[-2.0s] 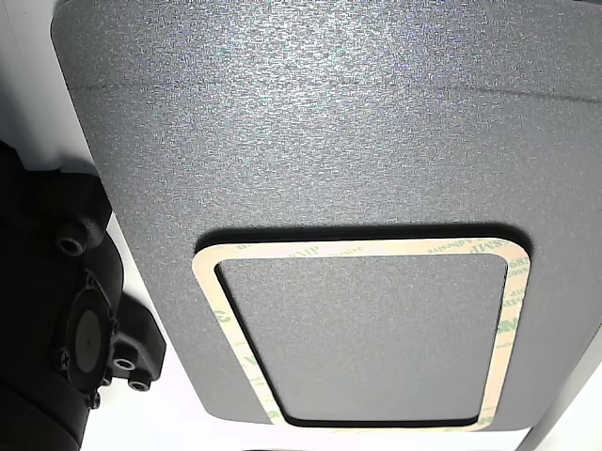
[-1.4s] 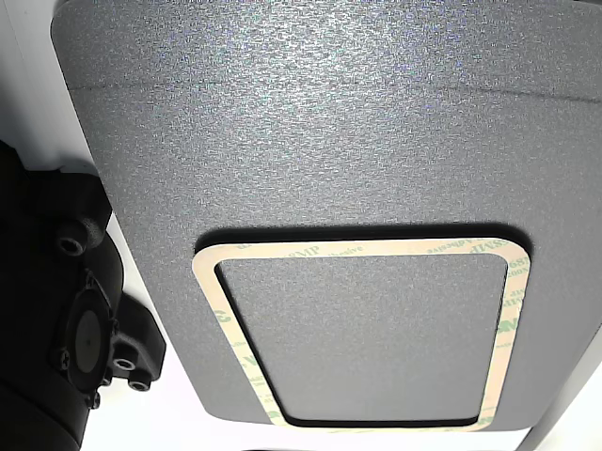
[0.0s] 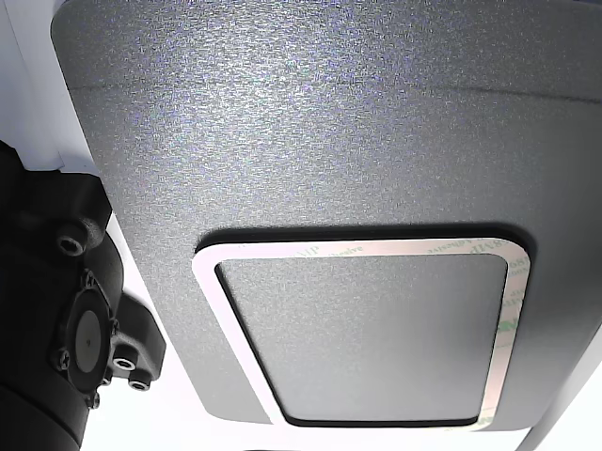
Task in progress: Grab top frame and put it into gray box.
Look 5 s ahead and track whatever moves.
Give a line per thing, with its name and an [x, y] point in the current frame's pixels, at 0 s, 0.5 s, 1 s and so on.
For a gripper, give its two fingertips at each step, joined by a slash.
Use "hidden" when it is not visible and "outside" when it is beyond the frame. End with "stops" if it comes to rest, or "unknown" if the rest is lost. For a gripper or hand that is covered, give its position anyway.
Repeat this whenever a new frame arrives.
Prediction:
rectangular frame with adhesive backing: [367, 334] [367, 334] [367, 334] [367, 334] [367, 334] [367, 338] [366, 350] [366, 359] hidden hidden hidden
black robot gripper: outside outside [451, 405]/[535, 409] [462, 370]/[539, 373] [473, 334]/[542, 337] [482, 316]/[541, 318] [489, 322]/[533, 325] [494, 328]/[526, 331] outside outside outside

